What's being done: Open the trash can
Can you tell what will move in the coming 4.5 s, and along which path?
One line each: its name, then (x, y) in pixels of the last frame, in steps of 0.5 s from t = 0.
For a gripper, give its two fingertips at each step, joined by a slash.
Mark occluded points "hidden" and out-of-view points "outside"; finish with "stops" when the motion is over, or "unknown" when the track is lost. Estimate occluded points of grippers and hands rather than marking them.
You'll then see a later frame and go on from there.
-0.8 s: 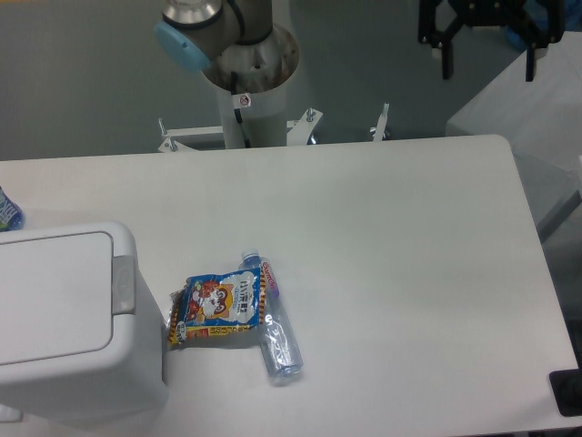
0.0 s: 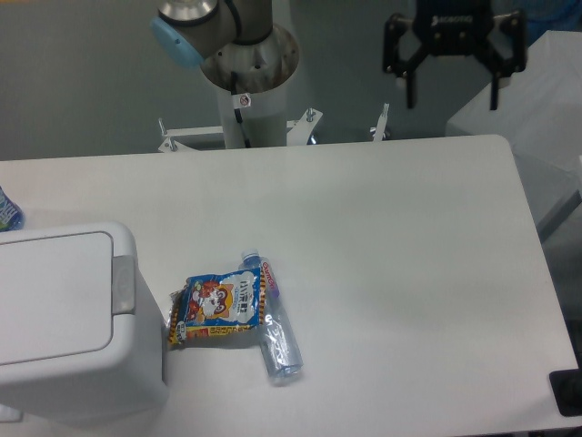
gripper: (480, 137)/(405, 133) (413, 165)/(339, 163) (342, 196)/(269, 195) (255, 265)/(180, 265) (213, 298)/(135, 303) (205, 308)/(129, 312) (204, 313)/(129, 317) (200, 316)/(126, 320) (198, 317)/(125, 321) (231, 312)/(147, 318)

